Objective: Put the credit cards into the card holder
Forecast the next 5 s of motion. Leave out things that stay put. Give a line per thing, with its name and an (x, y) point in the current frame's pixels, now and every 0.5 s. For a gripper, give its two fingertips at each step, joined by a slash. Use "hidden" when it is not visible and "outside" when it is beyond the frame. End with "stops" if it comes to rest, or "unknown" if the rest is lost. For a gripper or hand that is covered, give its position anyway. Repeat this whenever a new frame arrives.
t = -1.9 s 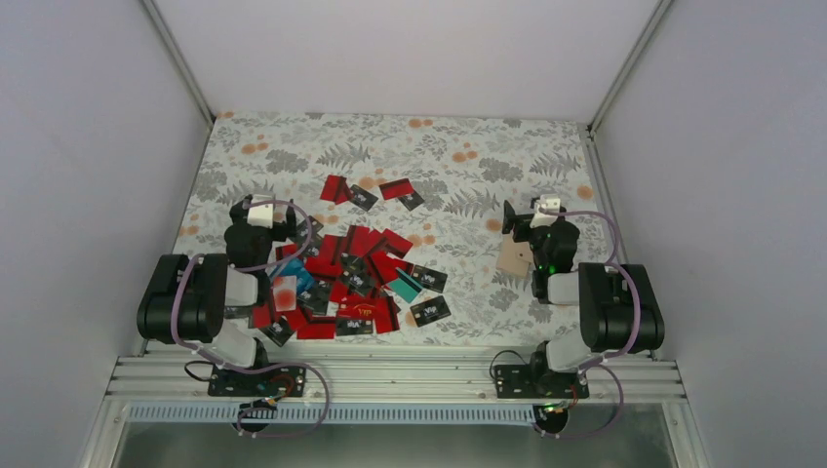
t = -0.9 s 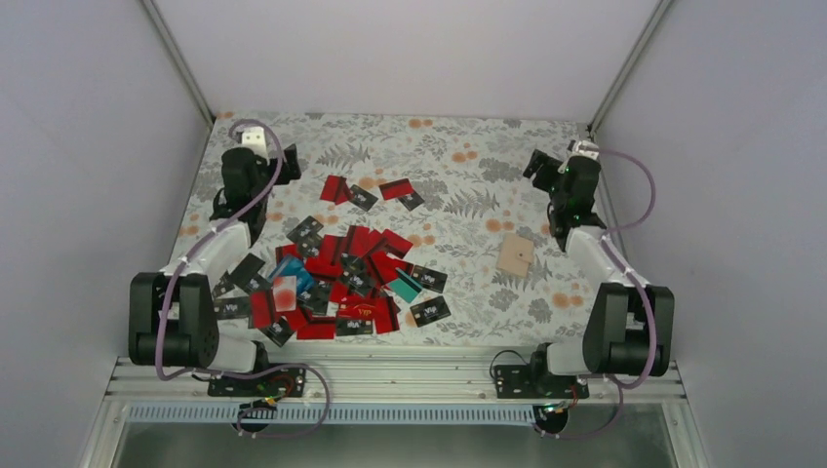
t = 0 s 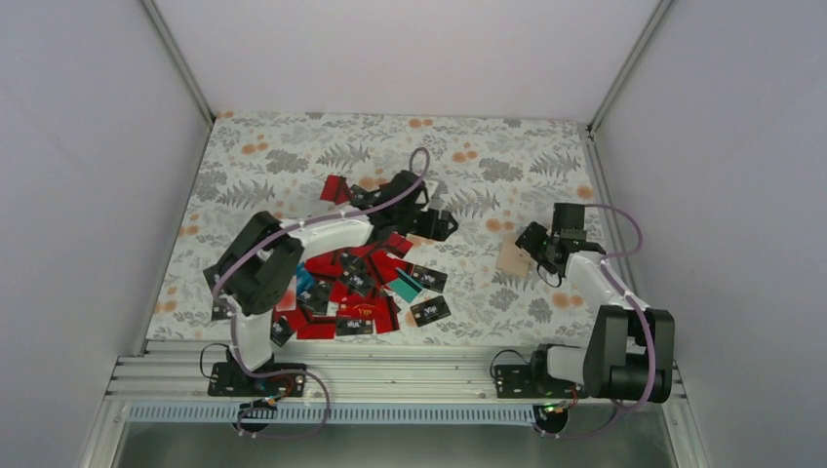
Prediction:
beige card holder with blue lining: (516, 255) (513, 250) (504, 249) (491, 251) (485, 252) (486, 252) (480, 248) (454, 213) (445, 206) (441, 217) (433, 225)
robot's left gripper: (431, 220)/(457, 227) (476, 240)/(498, 247) (477, 246)/(498, 253) (467, 246)/(485, 249) (472, 246)/(480, 246) (477, 244)/(478, 244) (468, 242)/(469, 242) (439, 206)/(440, 206) (430, 197)/(431, 198) (432, 205)/(432, 206) (420, 211)/(428, 229)
robot's right gripper: (522, 236)/(543, 254) (521, 259)/(530, 268) (514, 254)/(515, 255) (501, 259)/(501, 260) (497, 260)/(498, 261) (495, 259)/(498, 262) (484, 245)/(502, 256) (481, 214)/(496, 214) (455, 208)/(459, 197) (450, 202)/(451, 200) (439, 212)/(439, 210)

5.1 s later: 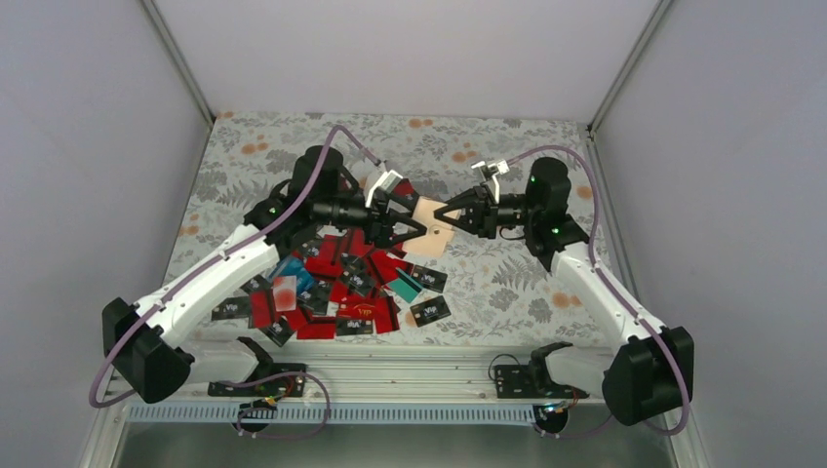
beige card holder with blue lining: (430, 228) (423, 228) (421, 233) (419, 221) (413, 209) (419, 200) (422, 200) (419, 200) (409, 193) (411, 200) (420, 210)
robot's left gripper: (419, 214)/(425, 231) (421, 226)/(423, 234) (415, 225)/(417, 232) (410, 213)/(412, 215) (406, 205)/(409, 206) (416, 198)/(419, 199) (419, 198)/(422, 199) (415, 198)/(418, 199) (400, 188)/(403, 189) (406, 198)/(408, 199) (413, 202)/(415, 203)
robot's right gripper: (435, 214)/(434, 211) (427, 216)/(427, 213) (427, 218)/(426, 215) (425, 192)/(445, 176) (445, 175)/(475, 177) (428, 201)/(447, 206) (424, 203)/(439, 208) (425, 201)/(441, 204) (454, 210)/(474, 213) (428, 213)/(442, 209) (434, 212)/(439, 212)

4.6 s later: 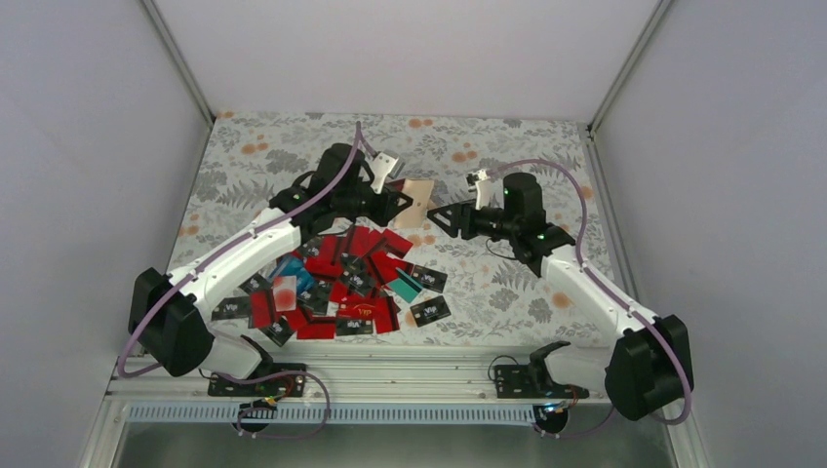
beige card holder with blue lining: (413, 203) (423, 212) (432, 222) (442, 231) (442, 233) (442, 234) (442, 234) (442, 233) stops
robot's left gripper: (408, 200)/(410, 201) (416, 203)/(417, 204) (434, 209)/(436, 210) (437, 226)/(443, 227) (415, 216)/(441, 228) (417, 225)/(441, 242) (421, 232)/(442, 250) (419, 231)/(438, 246) (419, 218)/(438, 230) (427, 211)/(442, 221) (442, 216)/(447, 220)
robot's right gripper: (428, 214)/(440, 211) (436, 212)/(439, 211) (450, 224)/(451, 224) (455, 245)/(456, 245) stops

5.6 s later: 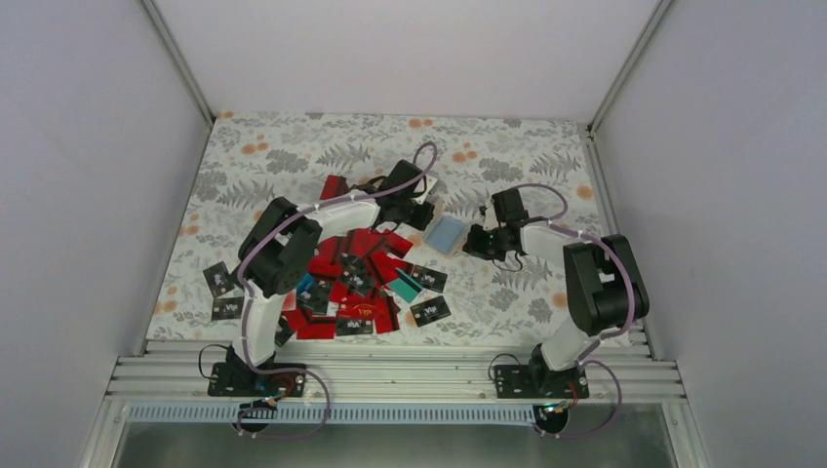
robot's left gripper: (430, 216)/(432, 217) (414, 235)/(418, 235) (416, 243)/(422, 243) (420, 245)/(428, 245) (418, 244)/(428, 244) (411, 229)/(425, 230) (372, 244)/(389, 245) (351, 249)/(369, 250) (344, 244)/(359, 245) (346, 240)/(356, 241) (353, 242)/(360, 242)
robot's right gripper: (465, 248)/(466, 248) (473, 238)/(474, 239) (477, 222)/(479, 222) (481, 210)/(491, 215) (468, 207)/(479, 211) (442, 215)/(453, 217) (429, 229)/(439, 230) (424, 235)/(434, 236) (422, 232)/(434, 233) (416, 227)/(434, 228) (409, 229)/(424, 230)

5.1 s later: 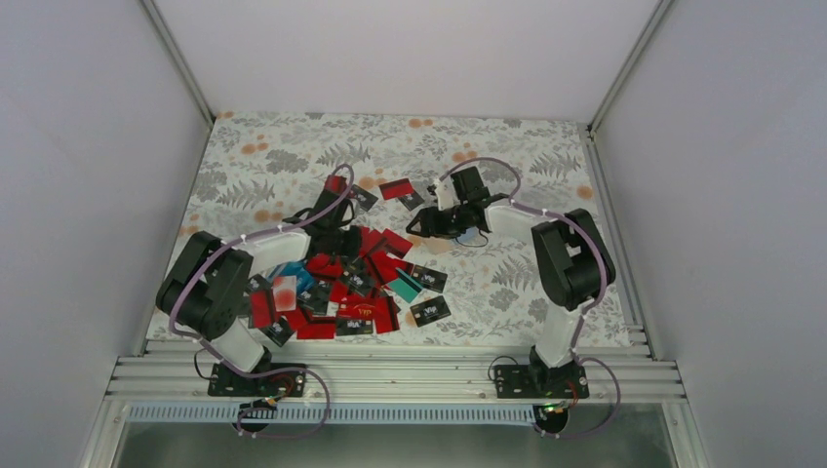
robot's left gripper: (354, 242)/(360, 243) (355, 245)/(359, 246) (356, 247)/(357, 247) (357, 247)/(357, 247) (357, 247)/(358, 247) (358, 247)/(359, 247) (359, 247)/(359, 247) (360, 252)/(360, 252) (355, 261)/(355, 261) (359, 283)/(360, 283) (386, 289)/(387, 289)
robot's right gripper: (407, 230)/(421, 232) (399, 233)/(411, 235) (390, 237)/(401, 239) (383, 239)/(395, 243) (380, 235)/(391, 241) (378, 236)/(388, 243) (377, 238)/(386, 245) (367, 244)/(375, 251) (370, 246)/(380, 249) (392, 273)/(404, 271) (427, 293)/(442, 290)

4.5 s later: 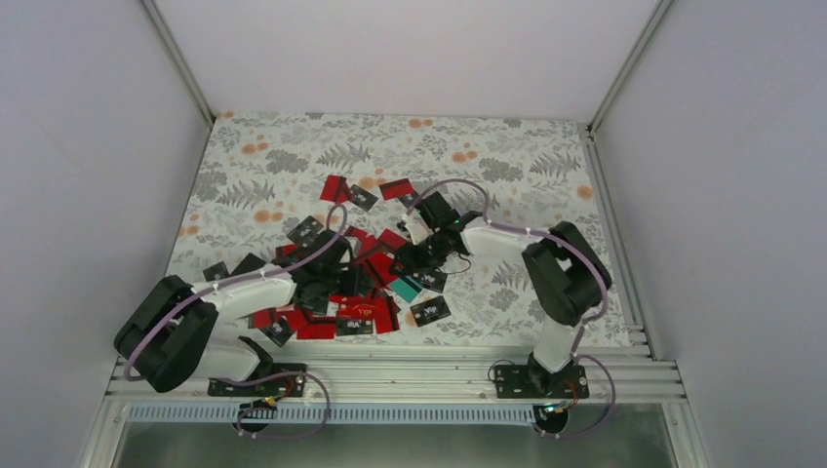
black credit card: (430, 310) (430, 310) (430, 310) (419, 324) (410, 333) (407, 336) (408, 341) (410, 351) stops
robot's left gripper: (359, 282)/(359, 282) (383, 289)/(385, 289) (409, 296)/(410, 296) (413, 308)/(415, 308) (409, 315)/(411, 316) (399, 317)/(405, 319) (396, 323)/(407, 331) (403, 324)/(421, 351) (398, 323)/(413, 352) (392, 323)/(404, 349) (398, 334)/(402, 345)
robot's right gripper: (390, 273)/(403, 270) (426, 292)/(440, 290) (432, 296)/(446, 295) (417, 311)/(430, 309) (412, 318)/(424, 316) (408, 320)/(420, 318) (418, 316)/(433, 314) (443, 286)/(463, 287) stops

